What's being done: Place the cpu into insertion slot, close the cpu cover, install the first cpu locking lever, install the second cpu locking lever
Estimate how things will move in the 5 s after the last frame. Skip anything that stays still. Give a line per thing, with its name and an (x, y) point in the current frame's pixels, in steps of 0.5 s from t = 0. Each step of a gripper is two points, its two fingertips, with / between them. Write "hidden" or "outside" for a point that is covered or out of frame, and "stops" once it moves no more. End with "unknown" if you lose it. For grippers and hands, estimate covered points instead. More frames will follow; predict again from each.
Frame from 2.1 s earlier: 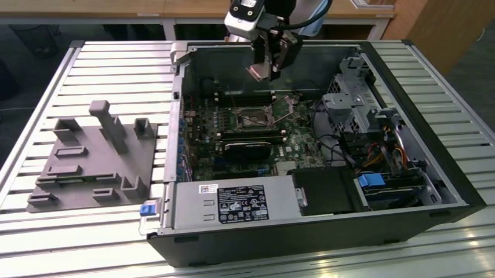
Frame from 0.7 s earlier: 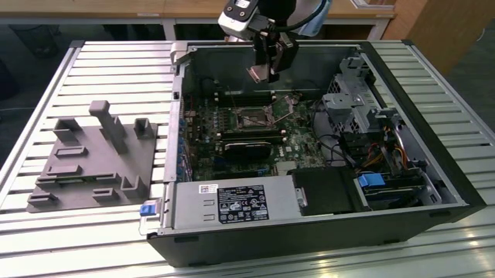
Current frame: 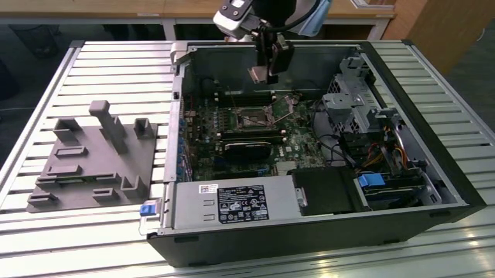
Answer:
gripper: (270, 94)/(262, 78) (269, 95)/(263, 79) (269, 95)/(264, 80) (269, 96)/(264, 80) (268, 97)/(264, 81) (268, 98)/(264, 82) (267, 99)/(264, 83) (267, 100)/(264, 84) stops

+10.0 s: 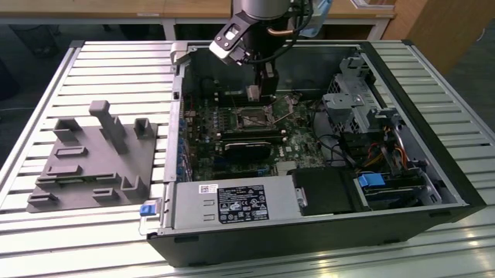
silver CPU chip: (257, 93) (256, 94) (256, 97) (256, 98) (256, 100) (255, 102) (255, 103) stops
gripper: (263, 110)/(260, 95) (263, 111)/(260, 97) (263, 114)/(259, 99) (262, 115)/(259, 101) (262, 116)/(259, 102) (262, 118)/(259, 103) (262, 119)/(258, 104) stops

